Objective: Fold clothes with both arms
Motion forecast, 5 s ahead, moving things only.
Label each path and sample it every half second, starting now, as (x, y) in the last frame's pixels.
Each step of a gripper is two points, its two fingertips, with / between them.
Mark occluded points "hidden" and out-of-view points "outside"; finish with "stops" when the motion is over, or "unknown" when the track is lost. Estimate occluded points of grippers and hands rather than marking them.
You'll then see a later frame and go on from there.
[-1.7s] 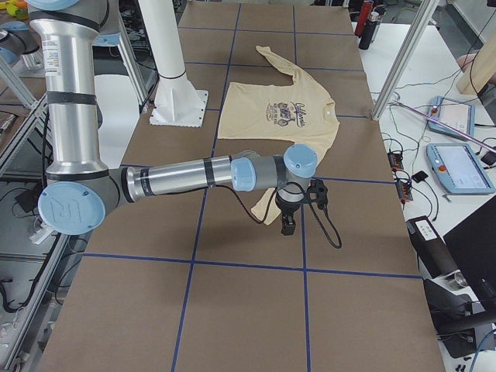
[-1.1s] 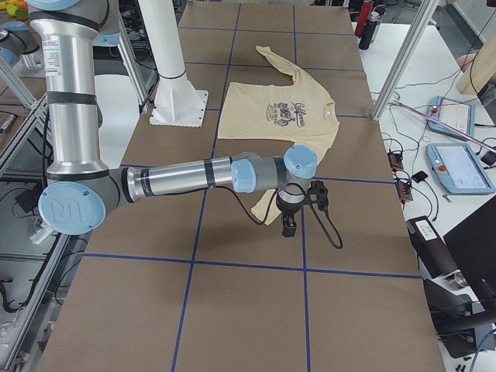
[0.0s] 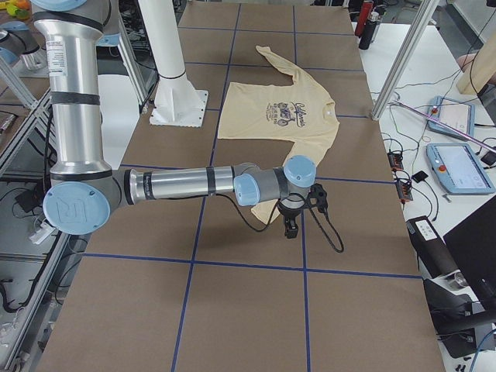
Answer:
robot's right gripper: (282, 210)/(288, 234) (287, 207)/(289, 229) (280, 208)/(280, 230) (270, 211)/(269, 233) (267, 214)/(267, 234) (268, 215)/(267, 233) (268, 217)/(268, 230) (268, 223)/(268, 223) (269, 210)/(269, 211) (283, 176)/(283, 176) (300, 135)/(300, 135)

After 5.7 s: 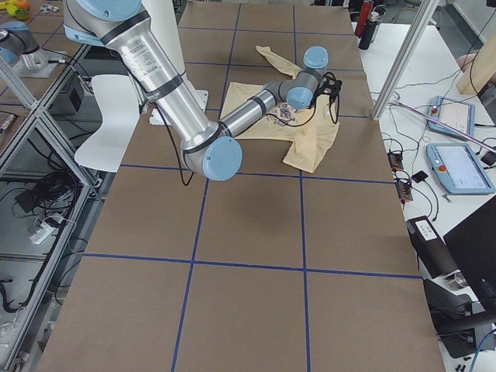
robot's left gripper: outside outside outside outside outside outside outside outside/(282, 0) (287, 6)/(284, 12) (280, 25)/(277, 30) (270, 34)/(267, 39)
robot's right gripper: (312, 106)/(312, 106) (318, 89)/(318, 89) (314, 78)/(314, 79) (309, 69)/(309, 69) (306, 73)/(306, 73) (307, 70)/(307, 70) (306, 69)/(306, 69) (307, 62)/(304, 75) (305, 79)/(300, 95) (306, 97)/(299, 114) (306, 102)/(299, 120)

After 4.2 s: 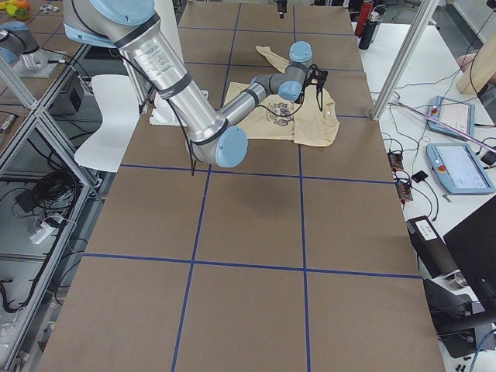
robot's left gripper: (285, 13)/(282, 18) (278, 28)/(275, 33) (266, 37)/(263, 42) (261, 43)/(258, 47) (260, 46)/(257, 49) (259, 47)/(259, 47) (258, 41)/(258, 41) (272, 46)/(272, 46) (289, 55)/(289, 55) (301, 60)/(301, 60) (309, 73)/(309, 73)
robot's right gripper: (306, 85)/(300, 102) (305, 100)/(299, 117) (307, 103)/(300, 121) (308, 105)/(301, 122) (307, 107)/(300, 125) stops

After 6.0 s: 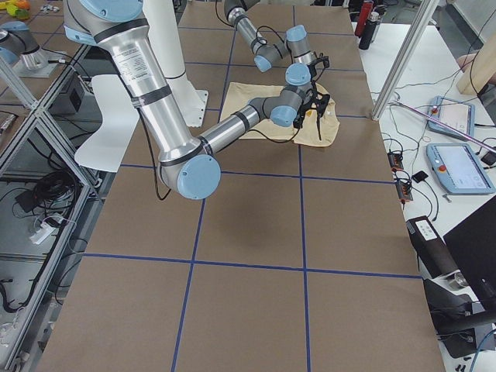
robot's left gripper: (317, 105)/(317, 105) (314, 111)/(314, 111) (313, 114)/(313, 114) (316, 114)/(316, 114) (315, 108)/(315, 113) (302, 96)/(301, 100) (283, 70)/(281, 73) (265, 56)/(262, 58) stops
robot's right gripper: (308, 109)/(301, 127) (310, 111)/(303, 129) (311, 112)/(303, 129) (311, 112)/(304, 130) (313, 118)/(304, 136) (295, 124)/(286, 142) (263, 122)/(253, 138) (234, 120)/(223, 134) (224, 125)/(213, 137) (230, 126)/(220, 137) (230, 128)/(220, 138)

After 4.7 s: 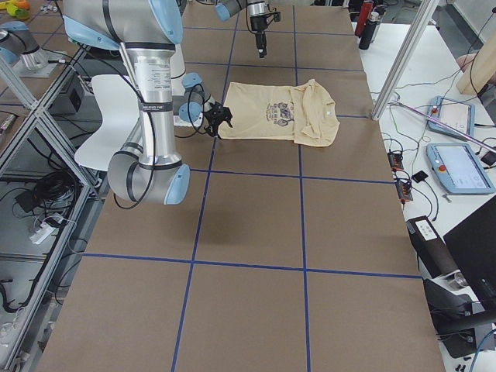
robot's left gripper: (265, 56)/(262, 59) (265, 57)/(263, 60) (265, 58)/(263, 61) (265, 58)/(263, 61) (265, 59)/(263, 62) (262, 64)/(262, 68) (241, 73)/(244, 78) (229, 77)/(231, 83) (227, 79)/(229, 84) (230, 79)/(231, 84) (232, 80)/(233, 85)
robot's right gripper: (231, 128)/(221, 138) (228, 128)/(218, 139) (227, 129)/(217, 139) (225, 132)/(220, 137) (222, 134)/(222, 134) (222, 129)/(222, 130) stops

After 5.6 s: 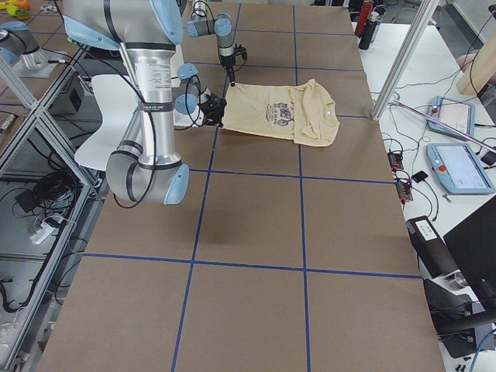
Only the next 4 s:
yellow long-sleeve shirt: (281, 112) (281, 112) (279, 110) (281, 110) (283, 110) (285, 109) (288, 110) (291, 111) (294, 112)
robot's left gripper: (232, 82)/(233, 87) (233, 83)/(233, 84) (231, 78)/(231, 78) (224, 69)/(225, 69) (226, 64)/(226, 64) (247, 55)/(247, 56) (261, 54)/(261, 54) (275, 56)/(275, 56) (290, 62)/(290, 62)
robot's right gripper: (222, 127)/(222, 127) (222, 126)/(222, 127) (222, 124)/(221, 124) (216, 118)/(215, 119) (217, 114)/(217, 114) (239, 108)/(238, 108) (261, 112)/(261, 112) (282, 114)/(282, 114) (296, 119)/(296, 119)

